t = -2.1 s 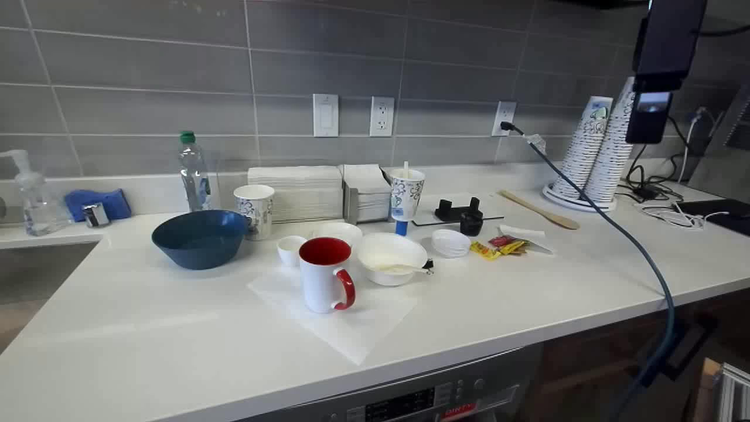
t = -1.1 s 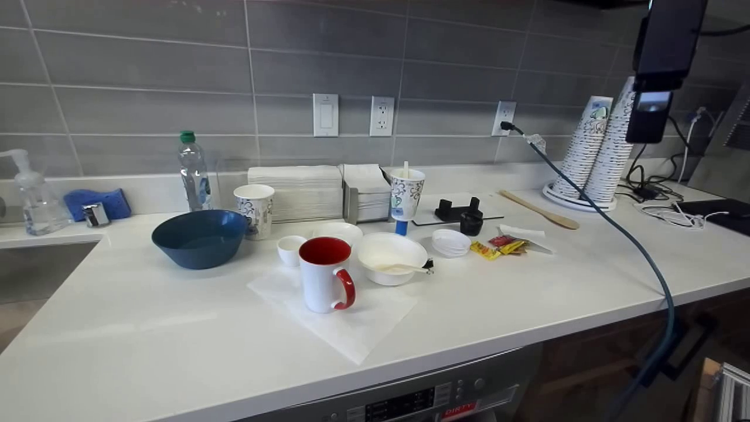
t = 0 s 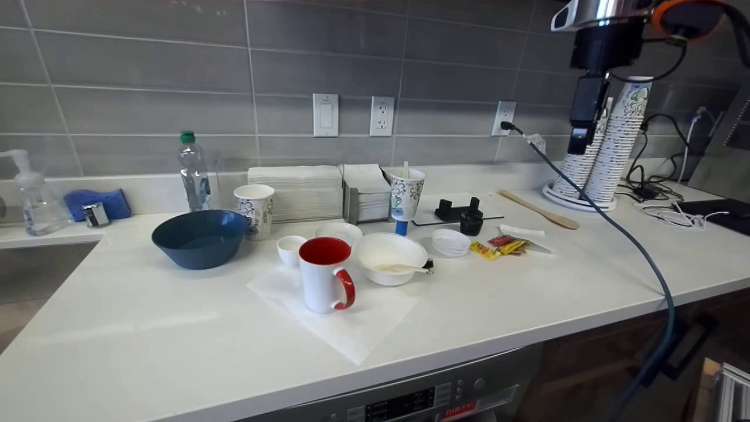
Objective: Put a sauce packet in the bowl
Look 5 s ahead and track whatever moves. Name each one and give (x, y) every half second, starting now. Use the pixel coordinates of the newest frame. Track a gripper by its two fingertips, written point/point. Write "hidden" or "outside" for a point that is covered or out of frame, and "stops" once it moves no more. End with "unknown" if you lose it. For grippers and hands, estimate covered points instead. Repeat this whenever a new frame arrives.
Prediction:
gripper: (586, 143)/(578, 153) (582, 146)/(573, 156) (575, 157)/(563, 175) (563, 193)/(551, 214) (561, 201)/(549, 223) (563, 208)/(555, 235) (549, 222)/(545, 251) (533, 229)/(531, 253) (529, 238)/(528, 258) (523, 244)/(525, 259) (521, 247)/(522, 256)

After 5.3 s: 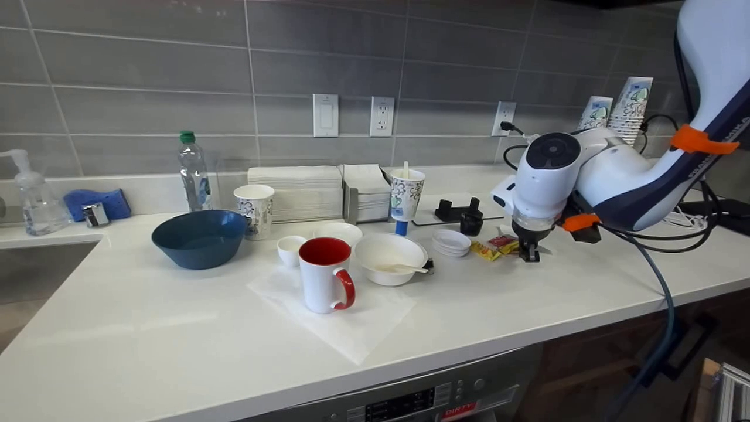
brown sauce packet: (516, 250) (521, 252) (535, 255) (544, 259) (541, 229) (518, 223) (492, 220) (469, 222) (446, 225) (424, 228) (403, 239)
yellow sauce packet: (512, 246) (516, 248) (528, 250) (534, 253) (532, 244) stops
gripper: (521, 250)/(522, 255) (523, 254)/(524, 255) (541, 259)/(541, 260) (555, 261)/(555, 263) (552, 232)/(552, 233) (539, 221)/(539, 222) (503, 221)/(503, 223) (495, 222)/(495, 223) (475, 229)/(476, 230) (437, 224)/(438, 225) (416, 234)/(417, 235)

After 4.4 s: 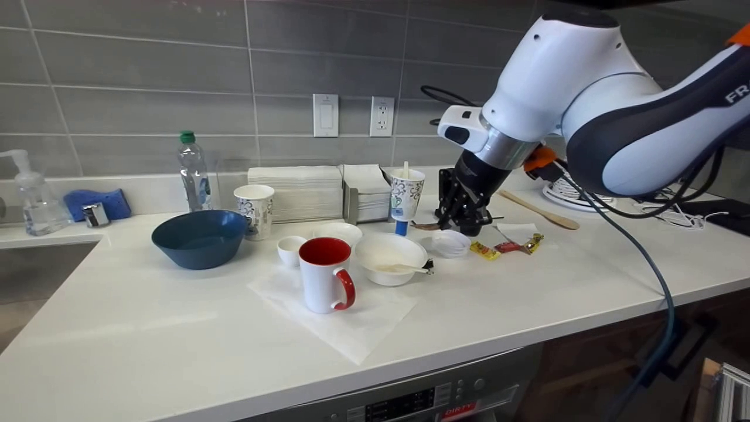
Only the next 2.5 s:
brown sauce packet: (428, 226) (407, 236) (391, 248) (383, 262) (382, 268) (384, 269)
gripper: (442, 226)/(443, 227) (419, 231)/(420, 233) (401, 245)/(402, 246) (388, 256)/(390, 257) (381, 265)/(388, 269) (366, 232)/(393, 249)

